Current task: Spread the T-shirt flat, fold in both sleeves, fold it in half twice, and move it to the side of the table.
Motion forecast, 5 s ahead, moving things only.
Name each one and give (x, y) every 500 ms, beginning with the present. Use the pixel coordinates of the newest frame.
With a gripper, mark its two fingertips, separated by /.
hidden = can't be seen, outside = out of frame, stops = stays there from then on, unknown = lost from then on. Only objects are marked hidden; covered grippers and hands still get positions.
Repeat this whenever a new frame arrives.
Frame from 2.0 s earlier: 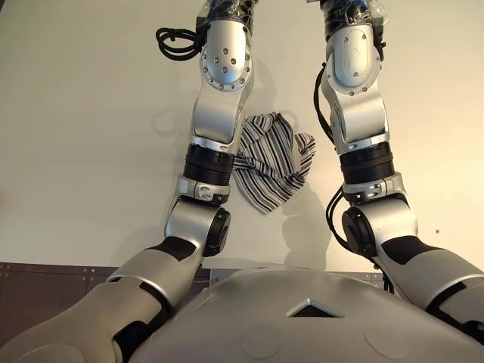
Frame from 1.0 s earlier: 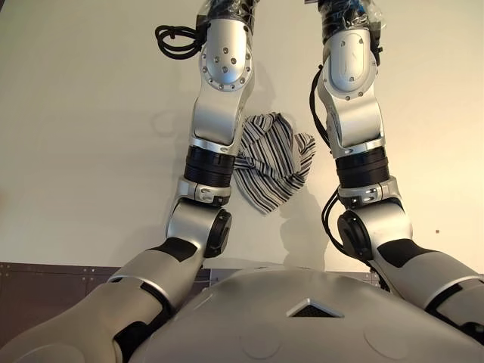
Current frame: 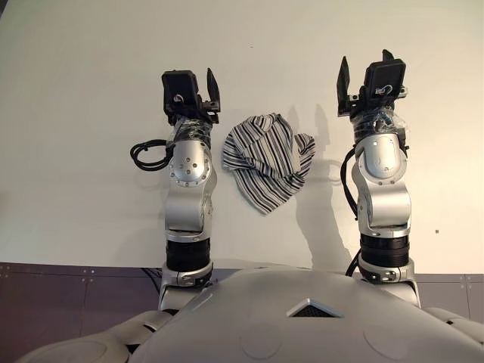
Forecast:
striped T-shirt: (270, 160) (270, 160) (265, 178) (248, 176) (258, 173) (259, 170) (258, 171) (273, 160) (308, 121) (298, 145) (295, 159)
left gripper: (169, 72)/(209, 67) (222, 116)/(245, 134) (231, 157)/(249, 185) (211, 164)/(229, 188) (222, 172)/(240, 193) (221, 175)/(240, 195) (217, 190)/(232, 213) (210, 183)/(224, 208) (196, 110)/(218, 134) (227, 118)/(248, 136) (236, 140)/(257, 157)
right gripper: (345, 55)/(385, 49) (303, 135)/(324, 110) (296, 146)/(315, 125) (271, 162)/(285, 134) (290, 169)/(307, 145) (290, 178)/(306, 154) (293, 167)/(310, 142) (309, 128)/(331, 103) (317, 98)/(342, 72) (294, 139)/(310, 111) (276, 150)/(289, 126)

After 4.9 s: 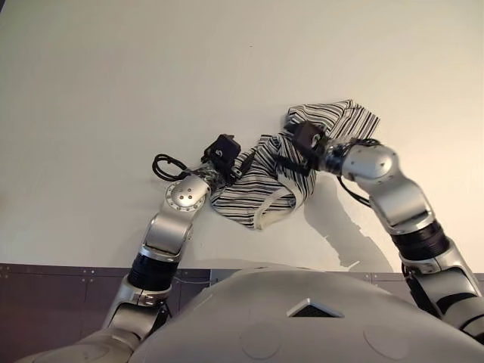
striped T-shirt: (291, 162) (283, 157) (257, 157) (249, 155) (253, 153) (254, 148) (254, 144) (254, 143) (254, 143) (254, 143) (260, 97)
left gripper: (234, 136)/(256, 150) (220, 141)/(241, 159) (189, 136)/(212, 154) (175, 128)/(198, 148) (172, 125)/(191, 147) (168, 147)/(179, 171) (164, 170)/(167, 195) (166, 172)/(166, 195) (169, 169)/(168, 188) (172, 166)/(170, 182) (154, 66)/(157, 76)
right gripper: (274, 157)/(284, 127) (286, 150)/(302, 129) (298, 161)/(315, 138) (318, 154)/(338, 131) (337, 141)/(358, 120) (331, 157)/(344, 132) (325, 172)/(330, 144) (320, 178)/(323, 150) (316, 181)/(318, 154) (312, 185)/(313, 158) (354, 83)/(360, 67)

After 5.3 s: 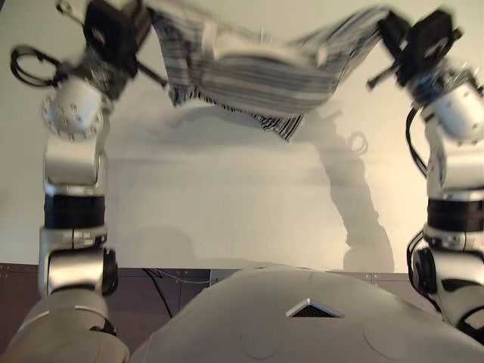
striped T-shirt: (263, 70) (274, 15) (290, 18) (284, 11) (277, 69) (274, 161) (274, 183) (275, 186) (276, 190) (276, 195) (280, 195)
left gripper: (144, 6)/(150, 12) outside outside outside (169, 129)/(172, 135) (190, 233)/(195, 247) (198, 233)/(203, 249) (200, 200)/(207, 217) (203, 163)/(209, 182) (206, 124)/(209, 145) (245, 146)/(246, 166)
right gripper: (380, 23)/(388, 12) outside outside outside (388, 126)/(393, 119) (369, 252)/(364, 239) (371, 226)/(373, 207) (381, 154)/(393, 130) (341, 138)/(350, 114) (267, 160)/(264, 140) (290, 119)/(295, 97)

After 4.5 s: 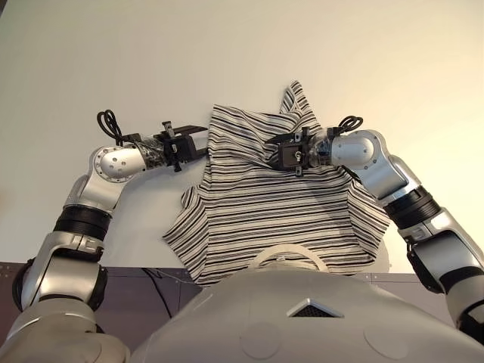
striped T-shirt: (276, 195) (280, 195) (280, 200) (277, 209) (275, 211) (276, 201) (274, 194) (272, 192) (270, 186) (271, 137) (276, 147)
left gripper: (208, 129)/(211, 150) (248, 147)/(248, 167) (250, 152)/(252, 172) (233, 152)/(238, 171) (219, 153)/(224, 171) (235, 152)/(242, 172) (225, 132)/(228, 153) (193, 102)/(192, 123) (166, 75)/(184, 93) (187, 62)/(204, 81) (189, 120)/(202, 139)
right gripper: (268, 162)/(264, 142) (292, 116)/(297, 93) (294, 110)/(302, 87) (284, 123)/(293, 103) (283, 119)/(295, 99) (310, 120)/(322, 99) (310, 116)/(323, 93) (290, 115)/(302, 91) (303, 122)/(314, 100) (329, 83)/(343, 61) (345, 124)/(362, 105)

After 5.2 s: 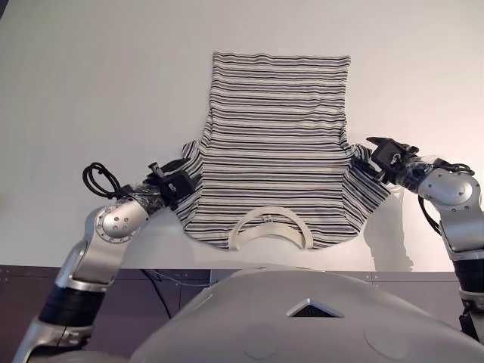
left gripper: (191, 158)/(202, 175) (184, 132)/(199, 149) (110, 112)/(132, 124) (137, 181)/(140, 195) (166, 175)/(168, 196) (163, 172)/(166, 192) (163, 171)/(164, 186) (164, 169)/(164, 183) (169, 168)/(166, 186) (194, 154)/(190, 160) (195, 142)/(192, 152)
right gripper: (352, 158)/(366, 138) (359, 103)/(383, 82) (334, 138)/(350, 124) (364, 107)/(392, 97) (359, 100)/(388, 90) (359, 99)/(387, 89) (358, 96)/(386, 85) (357, 94)/(385, 84) (358, 97)/(386, 87) (356, 101)/(384, 92) (351, 112)/(378, 104)

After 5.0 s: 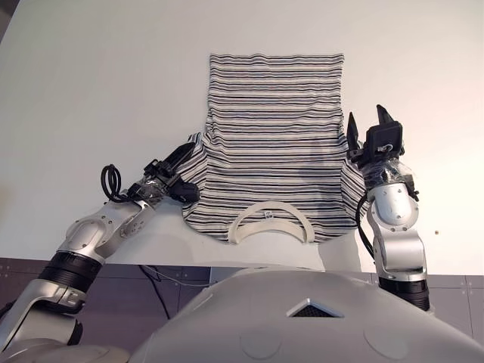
striped T-shirt: (276, 152) (272, 150) (273, 148) (276, 142) (279, 135) (280, 132) (280, 134) stops
left gripper: (195, 142)/(192, 152) (119, 135)/(123, 146) (0, 36)/(33, 40) (66, 42)/(99, 54) (133, 48)/(164, 68) (156, 123)/(166, 148) (167, 143)/(170, 167) (176, 135)/(173, 159) (177, 144)/(174, 158) (190, 151)/(187, 159) (211, 152)/(208, 161)
right gripper: (351, 112)/(378, 104) (348, 116)/(376, 110) (353, 84)/(383, 76) (336, 76)/(360, 66) (319, 68)/(337, 57) (378, 49)/(404, 42) (405, 35)/(436, 32) (400, 26)/(429, 22) (397, 29)/(426, 26) (391, 38)/(419, 35) (383, 49)/(410, 46)

